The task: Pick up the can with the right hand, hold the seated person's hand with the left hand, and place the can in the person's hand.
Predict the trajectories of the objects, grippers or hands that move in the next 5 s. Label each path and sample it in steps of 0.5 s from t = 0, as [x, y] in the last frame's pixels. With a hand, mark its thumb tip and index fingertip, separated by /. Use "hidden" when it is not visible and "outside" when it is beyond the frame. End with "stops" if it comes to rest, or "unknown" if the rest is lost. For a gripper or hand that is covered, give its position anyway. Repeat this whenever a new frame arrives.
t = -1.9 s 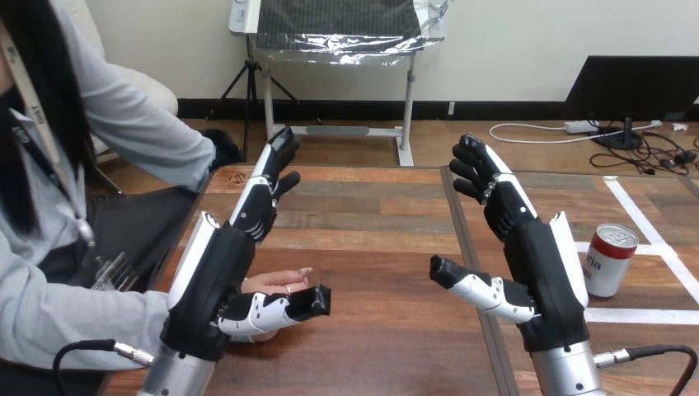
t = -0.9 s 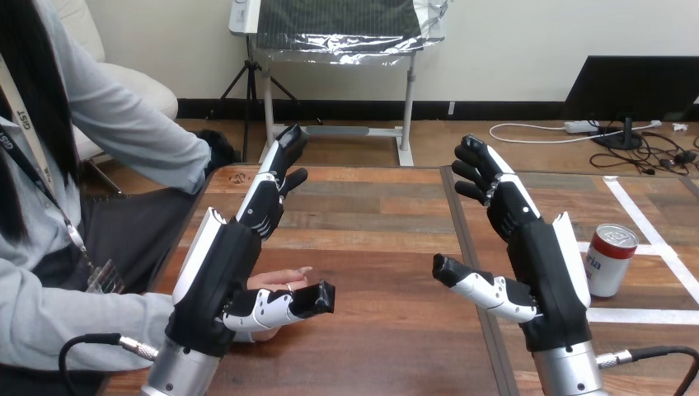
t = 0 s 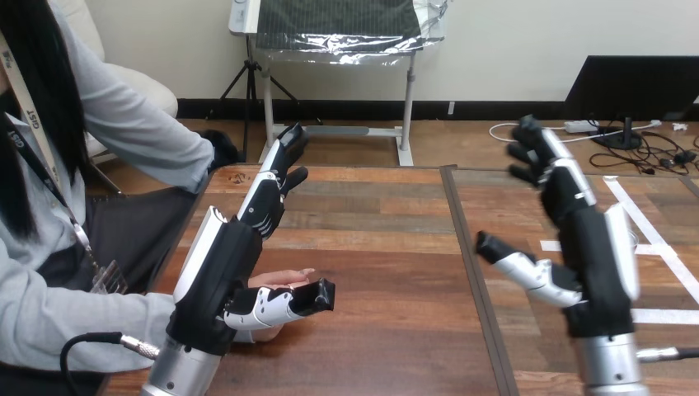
left robot hand: [332, 294]/[300, 127] [333, 294]/[301, 127] [334, 294]/[302, 127] [333, 294]/[302, 127] [332, 295]/[301, 127] [331, 296]/[301, 127] [328, 291]/[298, 120] [324, 289]/[294, 116] [320, 288]/[287, 115] stops
right robot hand: [481, 238]/[524, 118] [523, 211]/[583, 90] [558, 189]/[629, 68] [580, 178]/[661, 66] [594, 176]/[677, 87] [608, 175]/[690, 113] [599, 182]/[692, 129] [585, 198]/[673, 152] [575, 209]/[654, 173] [569, 218]/[641, 187] [572, 223]/[643, 197]

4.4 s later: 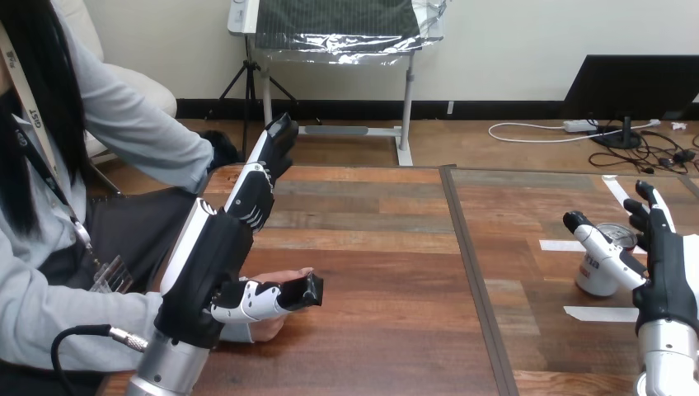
red and white can: [606, 260] [606, 260] [606, 260] [606, 260] [606, 260] [605, 260] [601, 257] [596, 256] [592, 255] [588, 254] [584, 254]
left robot hand: [320, 289]/[288, 116] [318, 291]/[286, 115] [320, 294]/[288, 117] [318, 296]/[287, 118] [316, 299]/[287, 119] [313, 301]/[285, 120] [306, 301]/[278, 118] [303, 305]/[276, 119] stops
right robot hand: [568, 217]/[641, 185] [572, 222]/[643, 195] [572, 226]/[642, 200] [573, 228]/[641, 203] [572, 229]/[641, 203] [570, 228]/[640, 203] [567, 226]/[638, 201] [563, 234]/[632, 211] [559, 241]/[627, 221] [556, 236]/[623, 216] [553, 231]/[620, 212]

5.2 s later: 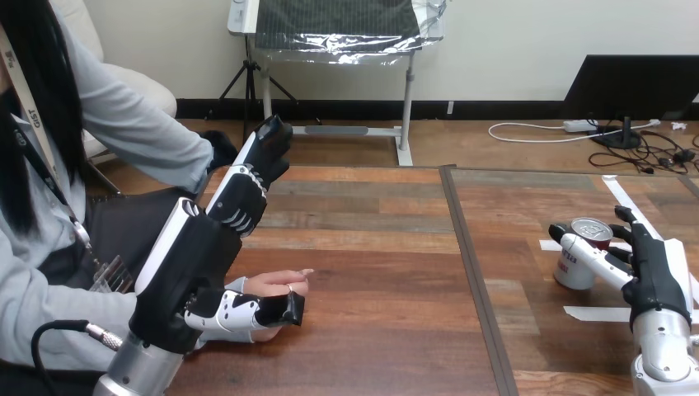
red and white can: [582, 254] [580, 254] [578, 255] [577, 255] [576, 255] [573, 256] [570, 256] [567, 257] [562, 259] [558, 262] [554, 265]
right robot hand: [552, 229]/[618, 210] [550, 229]/[616, 210] [549, 229]/[615, 210] [548, 230]/[613, 210] [544, 231]/[609, 209] [538, 233]/[603, 210] [533, 233]/[597, 209] [528, 233]/[590, 209] [529, 238]/[583, 214] [530, 244]/[575, 220] [531, 248]/[569, 225]

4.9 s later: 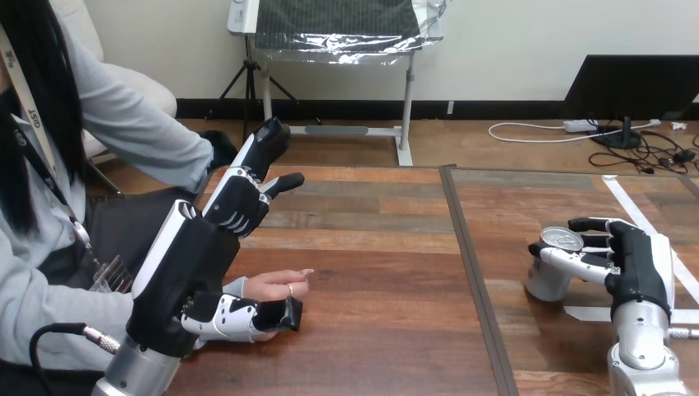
red and white can: [554, 265] [554, 266] [553, 267] [549, 267] [540, 258] [533, 254] [527, 252] stops
left robot hand: [299, 314]/[276, 119] [299, 313]/[276, 120] [300, 314]/[277, 120] [300, 313]/[278, 120] [306, 315]/[282, 122] [311, 314]/[285, 125] [316, 310]/[288, 128] [316, 307]/[286, 130] [312, 303]/[282, 129] [313, 304]/[284, 131] [316, 307]/[289, 134]
right robot hand: [531, 248]/[569, 224] [532, 247]/[570, 226] [531, 246]/[568, 227] [529, 245]/[565, 226] [528, 240]/[563, 218] [526, 229]/[560, 207] [523, 217]/[558, 194] [521, 209]/[554, 185] [517, 209]/[551, 180] [505, 217]/[548, 174] [495, 214]/[558, 163]

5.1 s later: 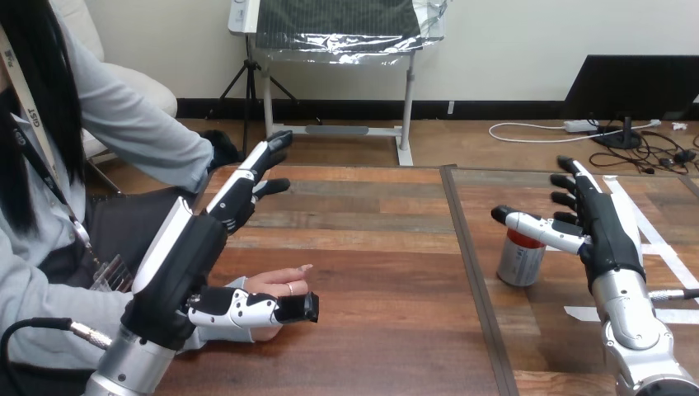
left robot hand: [317, 307]/[291, 135] [314, 309]/[291, 136] [312, 311]/[292, 137] [310, 314]/[292, 139] [307, 318]/[288, 144] [306, 318]/[286, 142] [306, 321]/[286, 138] [307, 327]/[287, 142] [306, 333]/[286, 148] [306, 337]/[286, 152] [305, 341]/[285, 156]
right robot hand: [494, 212]/[560, 161] [493, 216]/[561, 167] [493, 220]/[563, 173] [493, 225]/[563, 181] [494, 235]/[561, 195] [494, 240]/[560, 202] [494, 243]/[559, 208] [494, 244]/[555, 212] [493, 247]/[550, 215] [490, 252]/[543, 217] [488, 257]/[536, 219]

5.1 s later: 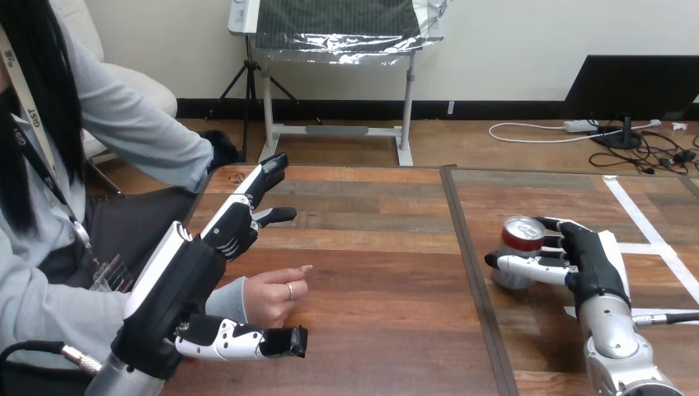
red and white can: [518, 253] [515, 258] [514, 263] [514, 264] [514, 263] [512, 260] [507, 252] [503, 242] [497, 230] [492, 218] [489, 211]
left robot hand: [305, 341]/[285, 156] [305, 343]/[289, 159] [306, 343]/[292, 161] [306, 344]/[292, 161] [310, 345]/[296, 165] [312, 342]/[295, 168] [306, 338]/[284, 173] [294, 335]/[278, 178] [286, 332]/[281, 181] [278, 328]/[285, 183] [273, 326]/[287, 185]
right robot hand: [487, 258]/[535, 220] [487, 255]/[530, 224] [486, 252]/[526, 227] [486, 252]/[526, 228] [486, 251]/[526, 227] [483, 248]/[524, 223] [479, 242]/[519, 216] [475, 232]/[515, 205] [470, 221]/[511, 192] [464, 211]/[506, 179] [461, 205]/[503, 171]

